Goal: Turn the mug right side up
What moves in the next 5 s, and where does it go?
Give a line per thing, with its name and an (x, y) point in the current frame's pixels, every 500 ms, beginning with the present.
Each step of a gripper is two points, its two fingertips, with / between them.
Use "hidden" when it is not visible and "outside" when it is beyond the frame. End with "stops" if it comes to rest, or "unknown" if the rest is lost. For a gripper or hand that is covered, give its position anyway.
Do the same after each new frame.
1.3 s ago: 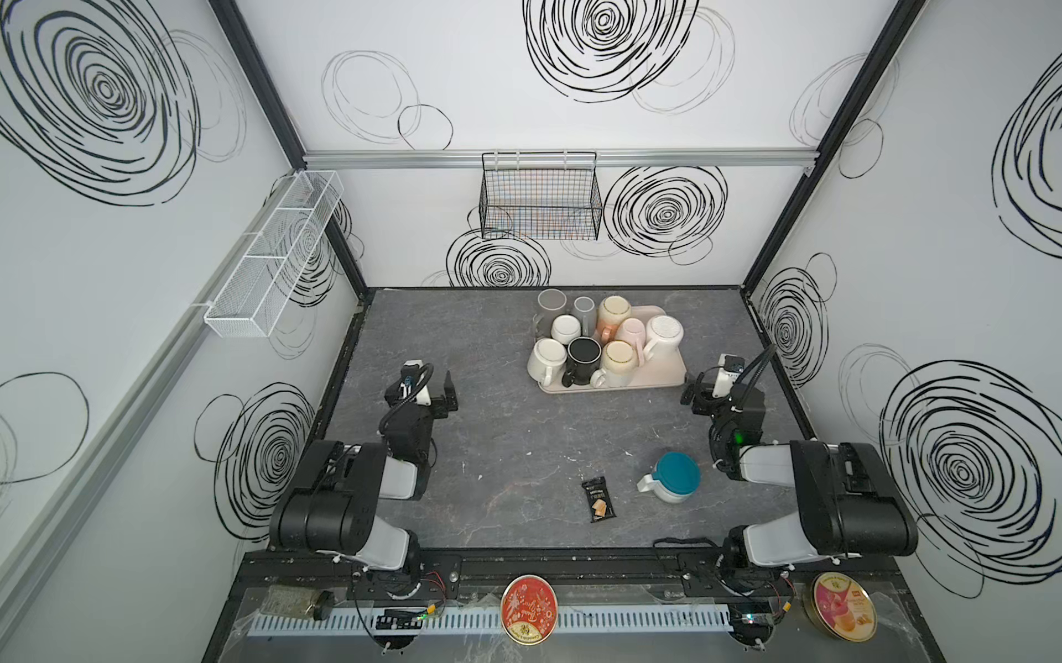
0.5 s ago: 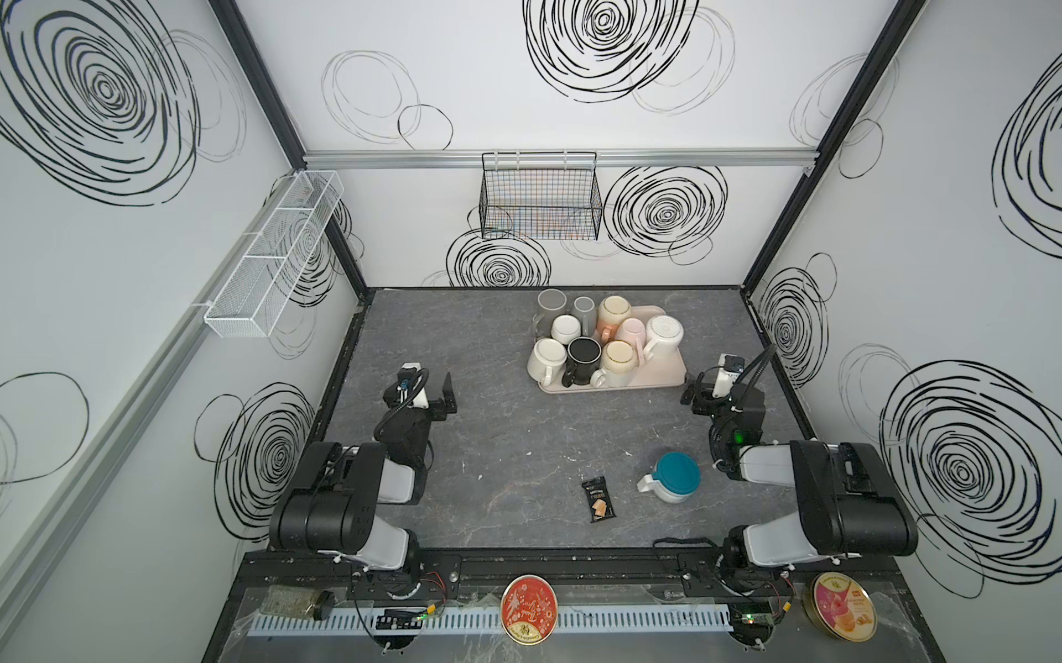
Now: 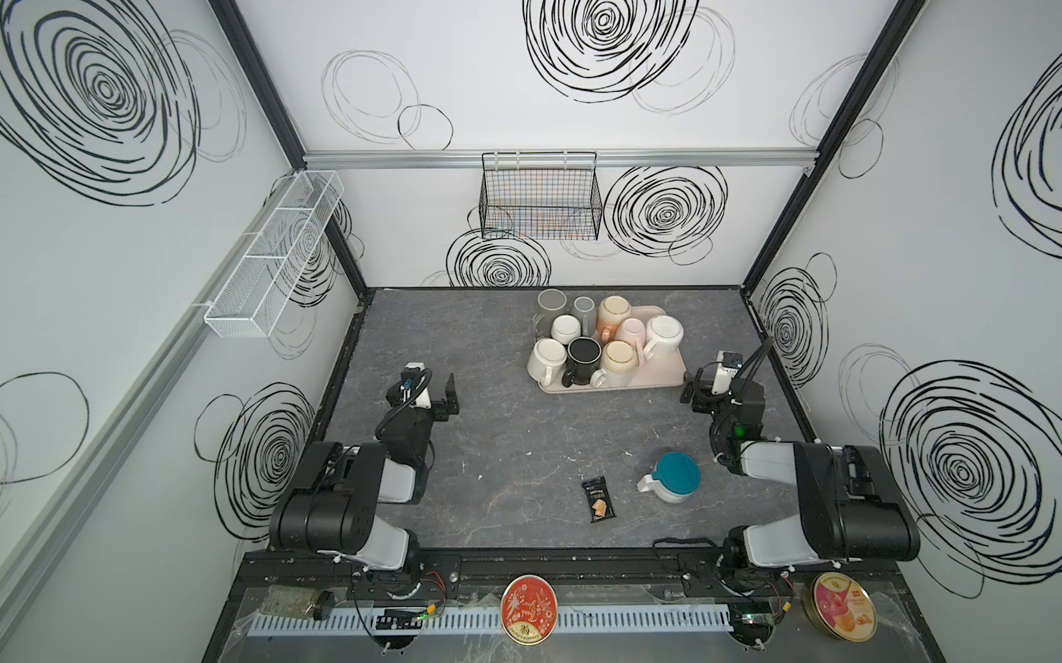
beige tray: (607, 351) (607, 351) (607, 351) (607, 351) (596, 346) (572, 339) (539, 336) (500, 336) (479, 339) stops
large white mug: (662, 336) (662, 336) (662, 336) (662, 336) (650, 332) (624, 325) (590, 320) (550, 321) (529, 324) stops
pink mug: (632, 338) (632, 338) (632, 338) (632, 338) (620, 333) (594, 326) (560, 322) (520, 322) (499, 326) stops
cream mug with tan base: (617, 363) (617, 363) (617, 363) (617, 363) (605, 358) (579, 350) (545, 346) (504, 347) (482, 351) stops
black mug: (581, 360) (581, 360) (581, 360) (581, 360) (569, 355) (544, 349) (510, 346) (469, 347) hidden hidden hidden
ivory mug: (546, 361) (546, 361) (546, 361) (546, 361) (535, 357) (511, 350) (477, 347) (436, 349) (413, 353) stops
small white mug: (566, 331) (566, 331) (566, 331) (566, 331) (554, 328) (529, 322) (495, 319) (454, 321) (432, 324) stops
large gray mug: (551, 310) (551, 310) (551, 310) (551, 310) (539, 306) (515, 302) (482, 299) (442, 301) (419, 306) stops
small gray mug: (584, 315) (584, 315) (584, 315) (584, 315) (572, 311) (547, 306) (514, 303) (475, 304) (454, 307) stops
orange and cream mug: (614, 317) (614, 317) (614, 317) (614, 317) (602, 313) (577, 306) (544, 303) (506, 304) (486, 307) stops
robot's left gripper: (411, 377)/(451, 376) (408, 373)/(449, 372) (465, 342)/(490, 339) (489, 358)/(502, 351) (470, 359)/(481, 350) (452, 359)/(464, 349) (434, 360)/(446, 350) (427, 360)/(441, 351) (441, 359)/(457, 352) (486, 332)/(507, 334) (506, 328)/(525, 333)
robot's right gripper: (686, 374)/(725, 377) (736, 332)/(765, 348) (687, 362)/(704, 375) (674, 360)/(680, 363) (670, 355)/(672, 356) (639, 348)/(639, 348) (607, 340)/(608, 340) (566, 341)/(566, 341) (544, 347)/(547, 347) (546, 327)/(554, 327) (570, 342)/(579, 343)

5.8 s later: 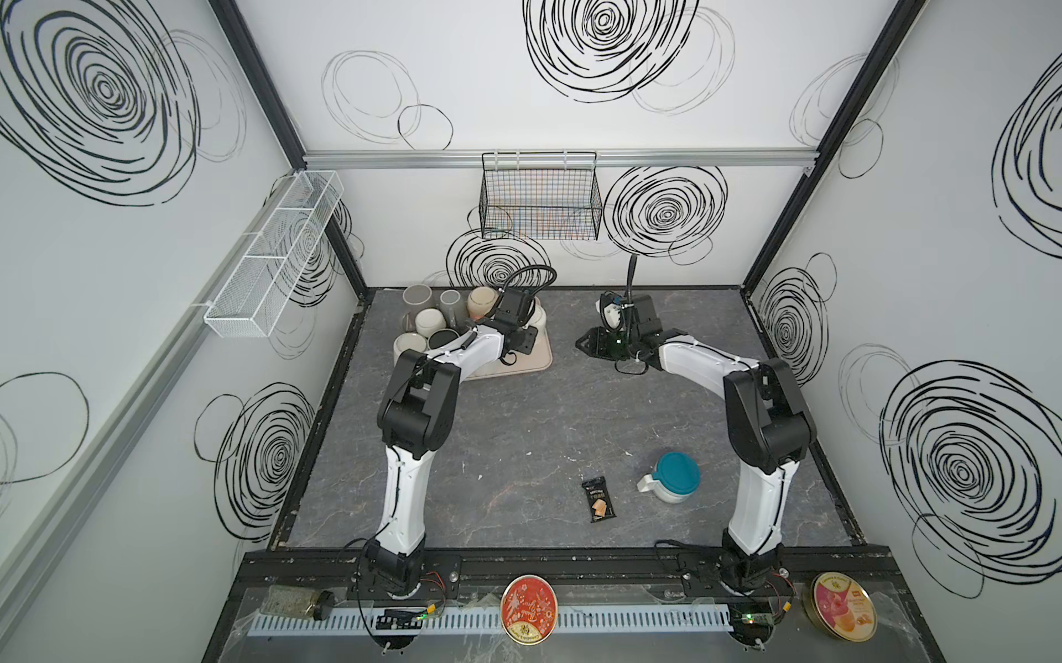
large white mug: (526, 325) (529, 325) (535, 329) (539, 311) (537, 282) (546, 269) (554, 268) (562, 270) (573, 279) (611, 300) (634, 317)
robot's left gripper: (513, 332)/(529, 337) (521, 334)/(526, 336) (525, 344)/(530, 345) (527, 330)/(531, 329) (528, 305)/(530, 303) (540, 296)/(540, 295) (547, 297)/(548, 296) (556, 301)/(557, 300) (553, 309)/(556, 306) (538, 323)/(546, 320) (532, 335)/(541, 331)
robot's right gripper: (576, 345)/(584, 346) (579, 346)/(588, 348) (579, 342)/(587, 344) (574, 333)/(581, 337) (561, 320)/(566, 324) (550, 311)/(552, 313) (551, 304)/(552, 304) (562, 304)/(562, 304) (573, 309)/(575, 307) (630, 330)/(633, 327) (648, 333)/(651, 330)

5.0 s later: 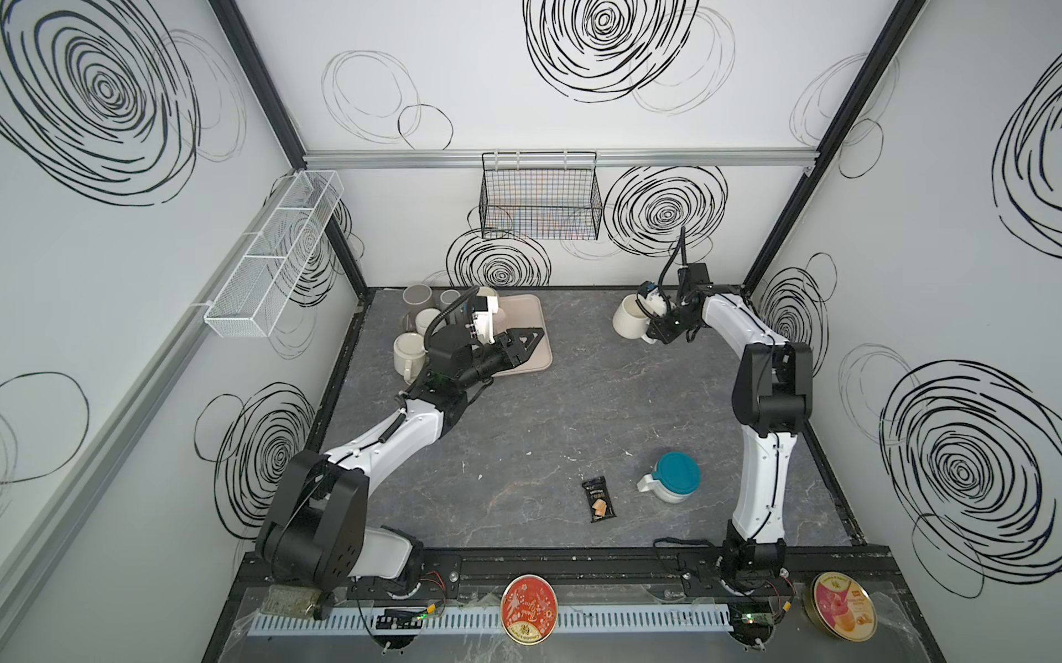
robot's left gripper: (532, 335)/(541, 331) (538, 337)/(547, 332) (546, 333)/(554, 329) (549, 331)/(557, 326) (530, 326)/(541, 322) (467, 317)/(482, 313) (510, 337)/(527, 334) (503, 338)/(521, 334) (470, 325)/(488, 317) (453, 340)/(471, 331) (446, 344)/(464, 336)
robot's right gripper: (648, 333)/(651, 330) (644, 332)/(646, 330) (637, 322)/(643, 316) (644, 320)/(655, 309) (649, 312)/(660, 301) (634, 315)/(649, 306) (572, 335)/(585, 329) (559, 347)/(571, 344) (514, 354)/(526, 349) (498, 343)/(511, 337) (500, 337)/(509, 332)

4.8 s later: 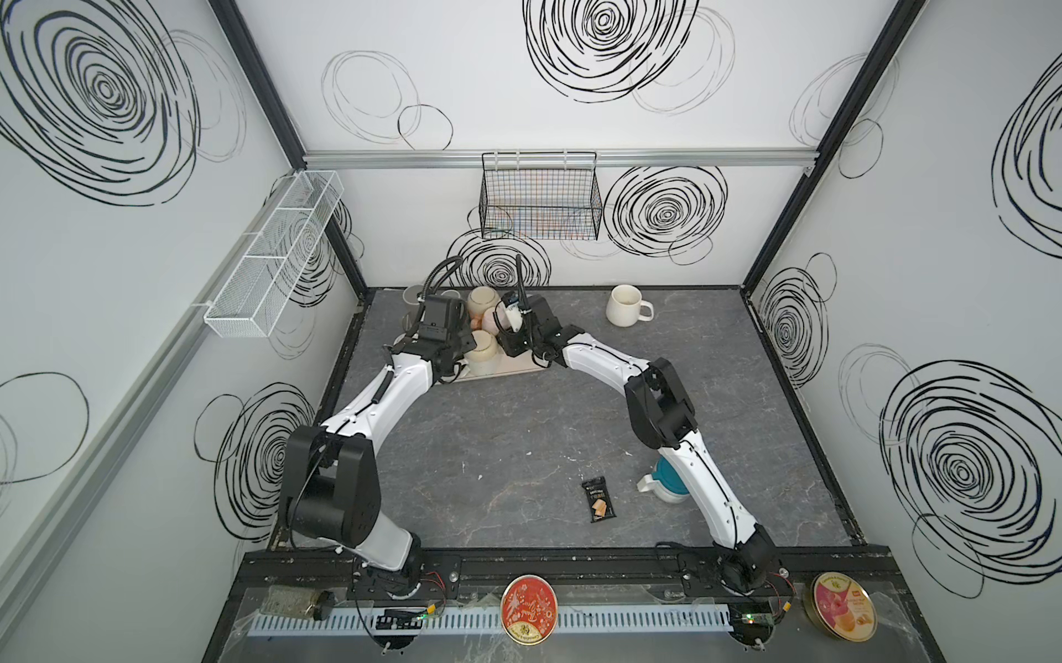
pink mug: (496, 327) (501, 327) (524, 338) (529, 322) (510, 298) (505, 282) (511, 276) (517, 275) (544, 274) (580, 288) (600, 332)
robot's left gripper: (445, 342)/(464, 333) (449, 349)/(468, 341) (454, 354)/(472, 347) (463, 354)/(481, 349) (452, 333)/(475, 333) (489, 316)/(510, 334) (504, 305)/(515, 323) (529, 299)/(532, 305) (543, 289)/(545, 294) (572, 306)/(576, 310) (580, 342)/(582, 346)
robot's right gripper: (496, 339)/(510, 332) (510, 338)/(513, 335) (534, 348)/(537, 347) (539, 334)/(543, 333) (525, 310)/(527, 308) (525, 302)/(526, 298) (534, 298)/(534, 293) (538, 299)/(537, 294) (555, 289)/(559, 275) (640, 290)/(656, 289) (668, 305)/(685, 308)

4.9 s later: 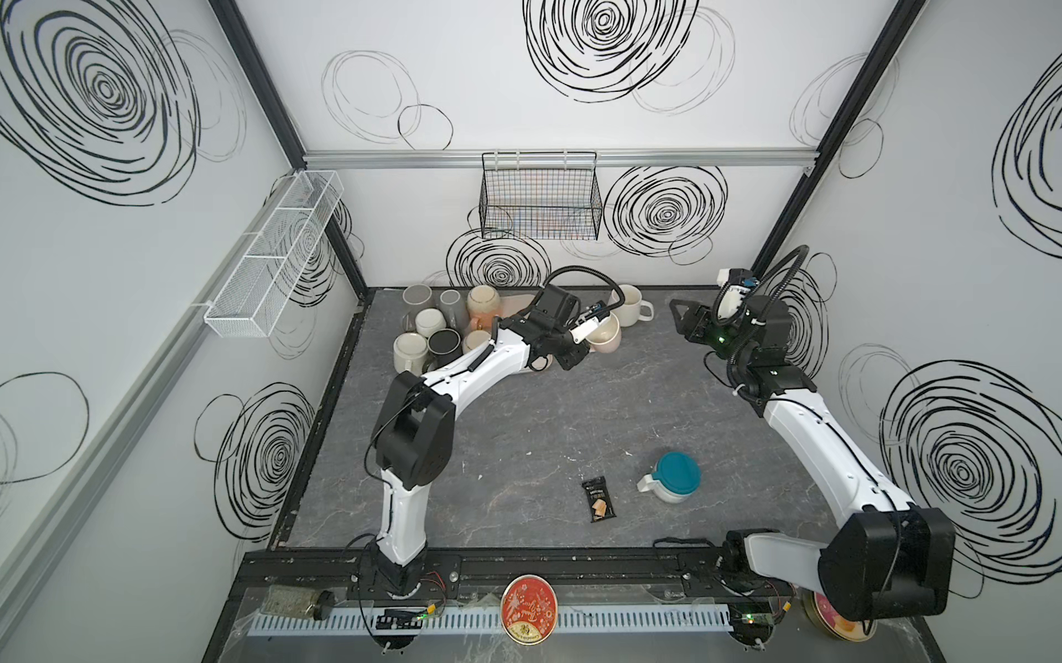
pink mug: (602, 333) (593, 326) (587, 315) (587, 307) stops
robot's left gripper: (583, 342)/(586, 346) (575, 328)/(578, 332) (568, 323)/(571, 326) (573, 314)/(578, 321) (576, 305)/(583, 315) (568, 298)/(579, 312) (558, 290)/(571, 304) (552, 303)/(567, 320) (473, 321)/(493, 329) (455, 361)/(475, 367) (456, 366)/(477, 373)
robot's right gripper: (670, 303)/(687, 306) (656, 316)/(670, 320) (646, 324)/(660, 328) (644, 325)/(657, 330) (642, 326)/(655, 331) (642, 327)/(654, 331) (638, 323)/(650, 328) (623, 323)/(637, 326) (576, 345)/(590, 344) (543, 374)/(556, 371) (541, 377)/(554, 375)

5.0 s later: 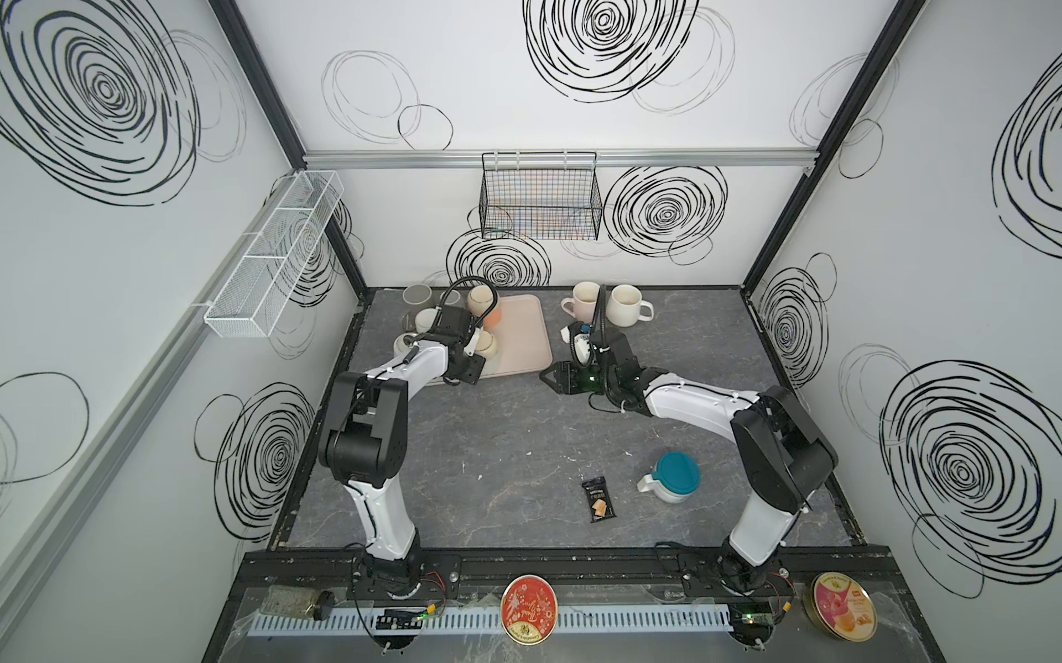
cream mug with tan base: (481, 350) (486, 346) (490, 341) (496, 340) (505, 341) (501, 321) (496, 294) (506, 284) (517, 282) stops
robot's left gripper: (455, 366)/(476, 373) (470, 361)/(485, 368) (478, 357)/(485, 359) (485, 357)/(490, 358) (496, 360)/(501, 360) (496, 340)/(501, 339) (492, 318)/(496, 317) (510, 307)/(512, 307) (521, 309)/(523, 309) (526, 309)/(527, 310) (528, 312)/(531, 313)
robot's right gripper: (540, 377)/(554, 375) (547, 376)/(560, 374) (548, 377)/(561, 375) (555, 371)/(568, 371) (557, 362)/(568, 363) (561, 340)/(570, 339) (567, 323)/(574, 320) (546, 326)/(548, 324) (534, 318)/(534, 316) stops

